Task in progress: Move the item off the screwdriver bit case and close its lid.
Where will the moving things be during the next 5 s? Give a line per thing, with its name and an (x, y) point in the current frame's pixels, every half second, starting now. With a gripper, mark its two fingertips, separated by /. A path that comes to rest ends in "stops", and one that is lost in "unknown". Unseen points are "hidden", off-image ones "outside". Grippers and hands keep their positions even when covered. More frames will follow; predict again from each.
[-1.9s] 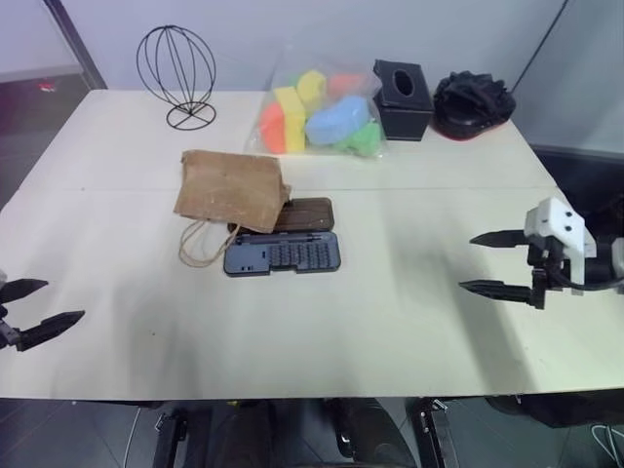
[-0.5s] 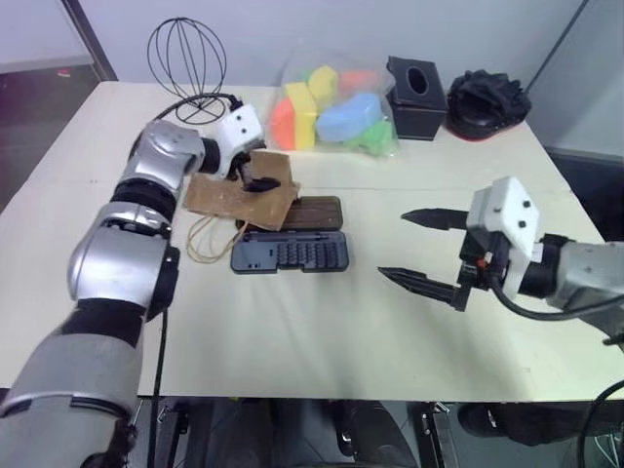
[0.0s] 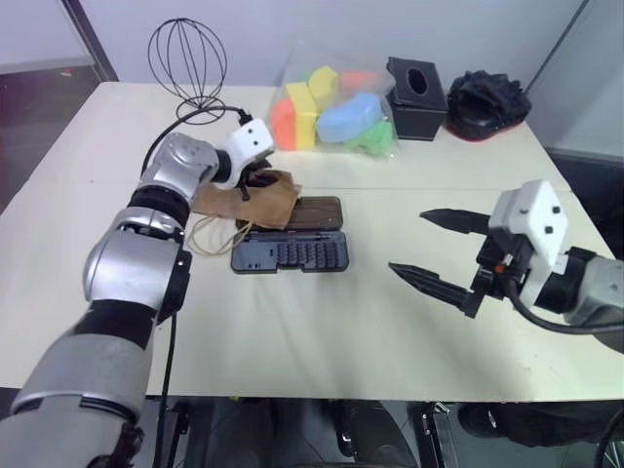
brown paper bag: (244, 195) (216, 195) (45, 244) (23, 291) (16, 294) (8, 297) (8, 297) (8, 297) (7, 302) (7, 307) (6, 312)
screwdriver bit case with hinged lid: (290, 235) (285, 235) (281, 235) (289, 234) (281, 236) (273, 238) (268, 237) (267, 237) (263, 240) (258, 244) (253, 249)
left gripper: (272, 165)/(279, 179) (240, 172)/(243, 175) (27, 196)/(30, 200) (10, 253)/(12, 256) (64, 248)/(76, 267) (119, 243)/(139, 277) (115, 231)/(139, 266) (119, 223)/(143, 259) stops
right gripper: (419, 214)/(388, 263) (403, 208)/(375, 258) (356, 209)/(341, 256) (342, 212)/(330, 262) (319, 208)/(311, 243) (295, 205)/(293, 223) (296, 206)/(295, 223) (300, 207)/(301, 220) (299, 211)/(301, 223) (297, 215)/(299, 228) (295, 218)/(297, 232)

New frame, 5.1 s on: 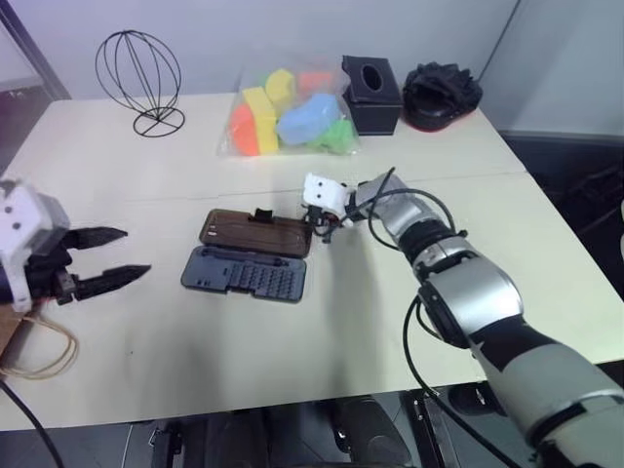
brown paper bag: (6, 312) (7, 311) (9, 310) (9, 310) (9, 310) (9, 310) (13, 308) (18, 303) (22, 300) (25, 297) (26, 295)
screwdriver bit case with hinged lid: (249, 254) (249, 272) (249, 289) (249, 291) (249, 291) (249, 291) (277, 318) (285, 320) (291, 319) (292, 314) (297, 312)
left gripper: (128, 233)/(152, 266) (144, 249)/(161, 284) (160, 264)/(171, 302) (162, 264)/(173, 302) (161, 259)/(172, 296) (165, 255)/(175, 292) (171, 256)/(180, 294) (210, 317)/(215, 335) (238, 342)/(238, 346) (227, 323)/(227, 327) (189, 269)/(190, 272)
right gripper: (297, 222)/(298, 233) (298, 229)/(297, 240) (298, 235)/(296, 246) (283, 251)/(285, 266) (285, 246)/(286, 258) (291, 255)/(293, 262) (305, 264)/(307, 271) (311, 266)/(313, 273) (316, 265)/(317, 271) (320, 256)/(321, 260) (325, 251)/(325, 259)

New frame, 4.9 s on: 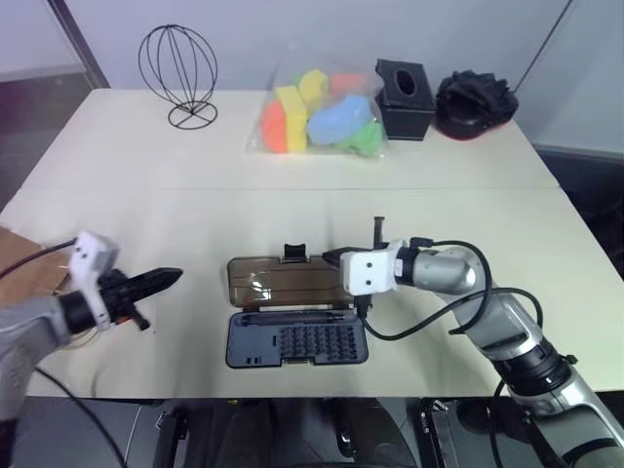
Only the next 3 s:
screwdriver bit case with hinged lid: (295, 312) (301, 312) (307, 313) (310, 324) (306, 330) (307, 333) (311, 331)
left gripper: (182, 270)/(182, 273) (218, 264)/(218, 268) (253, 258)/(254, 262) (278, 272)/(278, 276) (298, 287)/(298, 291) (302, 297)/(301, 302) (306, 300)/(304, 305)
right gripper: (322, 254)/(323, 258) (337, 238)/(334, 260) (352, 222)/(345, 261) (338, 281)/(338, 306) (299, 350)/(297, 360) (297, 363)/(294, 369) (307, 363)/(304, 369)

